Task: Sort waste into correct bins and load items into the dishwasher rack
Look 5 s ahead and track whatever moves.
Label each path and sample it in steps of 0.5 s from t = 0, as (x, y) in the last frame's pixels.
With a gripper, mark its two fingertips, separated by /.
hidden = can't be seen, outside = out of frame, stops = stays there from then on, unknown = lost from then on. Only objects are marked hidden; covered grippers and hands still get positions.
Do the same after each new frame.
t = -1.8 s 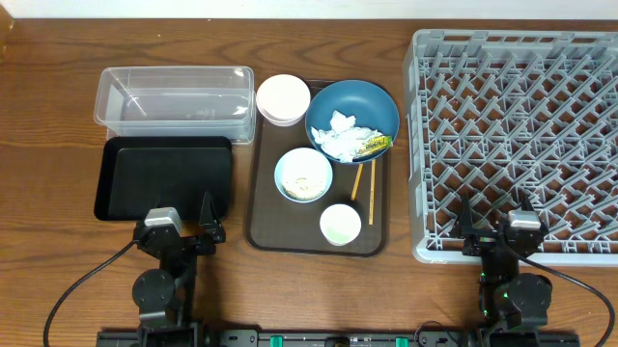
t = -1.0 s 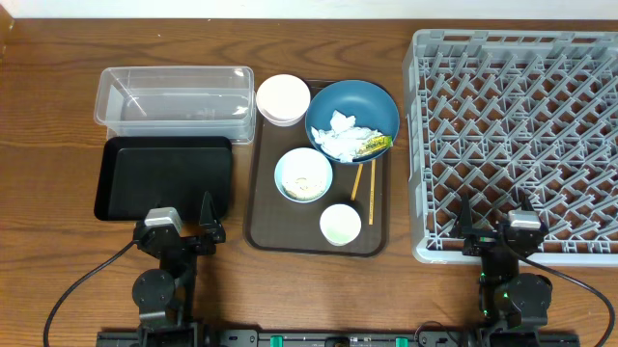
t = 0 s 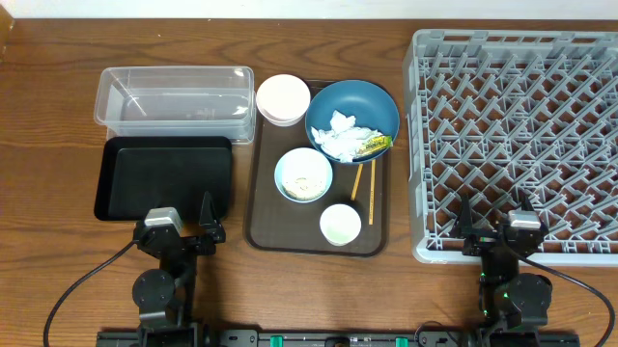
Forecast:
yellow snack wrapper: (372, 146) (372, 146) (372, 146) (372, 146) (372, 146) (372, 146) (372, 146) (372, 146) (372, 146) (371, 146) (374, 130)
robot's left gripper: (162, 200)/(207, 194) (162, 200)/(207, 194) (162, 200)/(207, 194) (162, 200)/(207, 194) (157, 187)/(205, 183) (158, 114)/(207, 113) (246, 77)/(290, 88) (325, 110)/(356, 135) (338, 121)/(366, 146) (339, 127)/(365, 150) (353, 136)/(354, 136)
robot's right gripper: (466, 194)/(522, 198) (466, 194)/(522, 198) (468, 192)/(524, 195) (465, 188)/(523, 188) (464, 183)/(525, 177) (457, 138)/(519, 122) (447, 123)/(505, 105) (443, 134)/(498, 116) stops

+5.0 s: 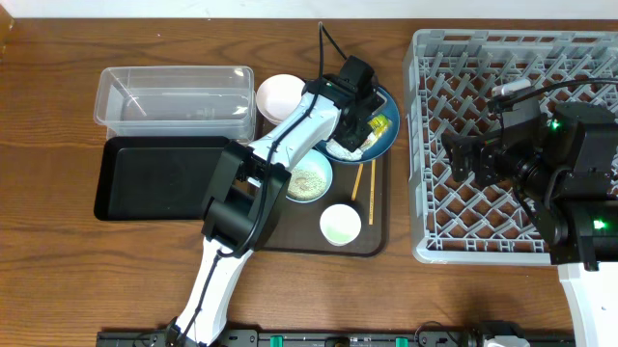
crumpled white napkin: (349, 138) (276, 78) (212, 78) (189, 99) stops
yellow snack wrapper: (374, 130) (299, 54) (227, 48) (209, 84) (216, 96) (216, 96) hidden hidden (216, 96) stops
robot's left gripper: (353, 136)/(354, 136) (299, 64)/(300, 64) (192, 70)/(193, 69) (173, 90)/(196, 81) (167, 85)/(194, 76) (226, 100)/(256, 101) (271, 128)/(299, 134) (285, 158)/(310, 170) (317, 171)/(343, 180) (319, 178)/(343, 184) (326, 184)/(337, 188)

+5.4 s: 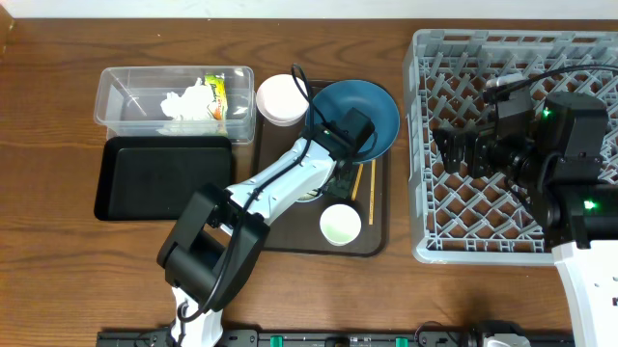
light blue bowl: (303, 175) (298, 174) (258, 162) (196, 157) (177, 158) (173, 156) (164, 154) (162, 154) (169, 157) (194, 161) (243, 172)
leftover rice: (303, 181) (298, 180) (257, 169) (191, 164) (170, 178) (174, 185) stops
robot's left gripper: (320, 181)/(329, 184) (322, 183)/(323, 184) (298, 165)/(299, 166) (207, 145)/(208, 145) (180, 143)/(180, 143) (168, 137)/(168, 136) (152, 139)/(152, 139) (150, 139)/(149, 138) (149, 139)/(149, 138) (205, 146)/(205, 146) (275, 171)/(276, 171)

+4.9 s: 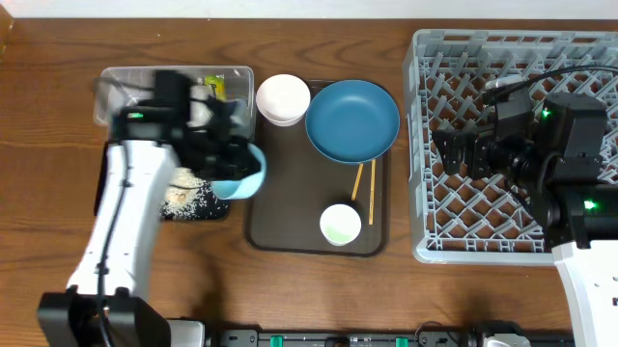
light blue bowl: (238, 171) (266, 178) (278, 182) (279, 182) hidden (279, 182) stops
white cup: (340, 225) (340, 225) (340, 225) (340, 225) (340, 225) (340, 225) (339, 225) (340, 215) (341, 189) (331, 131) (340, 135)
robot's left gripper: (262, 169)/(263, 169) (300, 179)/(301, 179) (291, 187)/(314, 192) (286, 187)/(318, 196) (303, 211)/(332, 222) (305, 213)/(332, 220) (311, 224)/(327, 228) (322, 222)/(323, 223) (319, 164)/(319, 163) (315, 135)/(315, 135) (323, 137)/(323, 137)
robot's right gripper: (434, 133)/(484, 119) (433, 134)/(484, 121) (433, 134)/(484, 121) (433, 135)/(484, 122) (433, 141)/(483, 129) (432, 143)/(483, 130) (432, 143)/(483, 131) (432, 143)/(483, 131) (414, 133)/(457, 113) (380, 130)/(384, 97) (353, 155)/(344, 114)

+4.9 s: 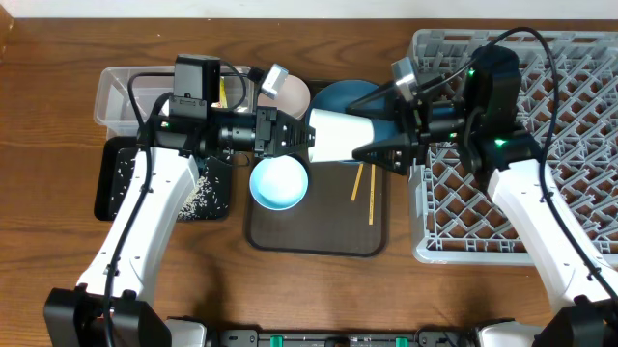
white cup: (340, 136) (341, 134) (340, 133) (371, 111) (437, 112) (452, 151) (467, 191) (459, 181) (452, 189) (445, 198) (442, 200)
robot's left gripper: (323, 137)/(323, 137) (323, 134)/(324, 134) (324, 134)/(324, 133) (323, 134)/(324, 133) (299, 139)/(303, 138) (259, 145)/(264, 143) (254, 153)/(260, 151) stops
robot's right gripper: (353, 153)/(346, 113) (354, 157)/(344, 120) (351, 151)/(344, 124) (386, 127)/(382, 104) (442, 120)/(457, 122) (450, 163)/(479, 167) (459, 193)/(489, 200) (451, 179)/(479, 186) (445, 186)/(473, 191) (435, 186)/(482, 192) (425, 120)/(466, 122)

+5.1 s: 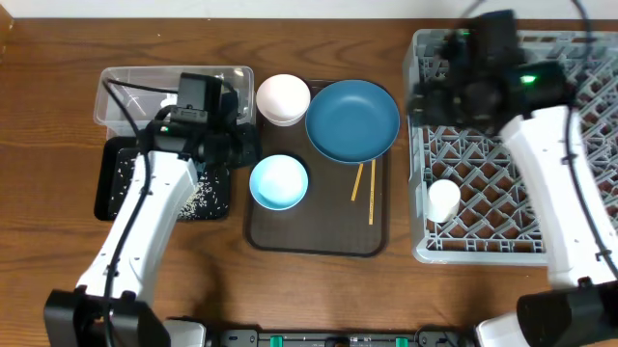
dark blue plate: (352, 121) (352, 121) (352, 121) (348, 127) (344, 132) (347, 130) (376, 86) hidden hidden (601, 73) (601, 75)
robot's left gripper: (249, 150)/(259, 148) (186, 143)/(218, 135) (181, 145)/(221, 134) stops
robot's right gripper: (404, 108)/(442, 107) (349, 120)/(371, 120) (377, 137)/(394, 138) (381, 153)/(395, 154) (386, 155)/(388, 155) (388, 146)/(388, 146) (436, 69)/(436, 69) (590, 41)/(590, 41) outside outside outside

